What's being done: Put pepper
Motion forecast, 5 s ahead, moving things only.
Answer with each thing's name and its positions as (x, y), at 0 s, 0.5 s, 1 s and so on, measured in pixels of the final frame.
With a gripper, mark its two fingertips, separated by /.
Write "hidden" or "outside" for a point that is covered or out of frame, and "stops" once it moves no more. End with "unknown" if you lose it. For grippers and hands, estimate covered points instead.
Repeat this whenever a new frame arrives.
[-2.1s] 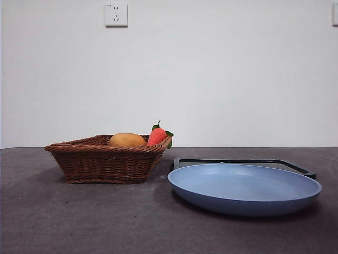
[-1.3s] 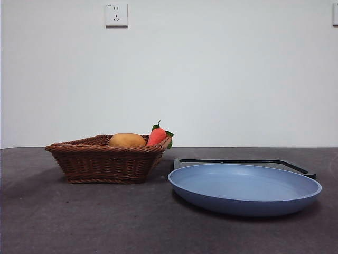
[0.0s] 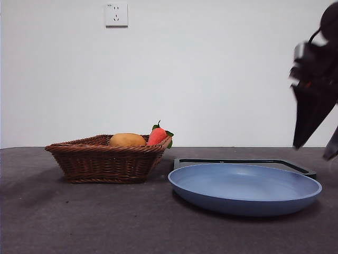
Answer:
blue plate: (245, 189) (244, 189) (249, 146) (265, 73) (269, 58) (269, 58) (269, 59) (263, 69) (237, 117) (217, 121) (218, 121)
green pepper: hidden hidden hidden hidden hidden hidden hidden (128, 129) (174, 69) (192, 111) (197, 113)
left gripper: outside outside (3, 50)/(31, 28) (68, 92)/(96, 83) (89, 140)/(117, 137) (90, 162)/(117, 160) (104, 157)/(115, 157) (118, 130)/(133, 131) (160, 70)/(180, 71) (178, 111)/(196, 114) (182, 99)/(202, 92)
right gripper: (296, 149)/(325, 159) (290, 184)/(301, 186) (296, 137)/(305, 140) (317, 65)/(325, 69) (322, 51)/(329, 55) (322, 51)/(329, 55) (322, 51)/(329, 56) (316, 63)/(322, 67) (287, 115)/(293, 117) (268, 117)/(273, 119) (270, 119)/(275, 121)

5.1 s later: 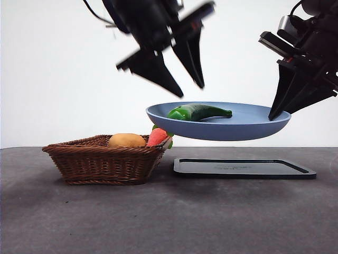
blue plate: (218, 121) (244, 140) (236, 156) (233, 161) stops
green pepper: (198, 113) (229, 136) (224, 152) (222, 157) stops
right gripper: (270, 120)/(275, 121) (290, 138)/(295, 139) (275, 153)/(283, 156) (277, 123)/(289, 127) (287, 70)/(300, 76) outside outside outside outside outside outside

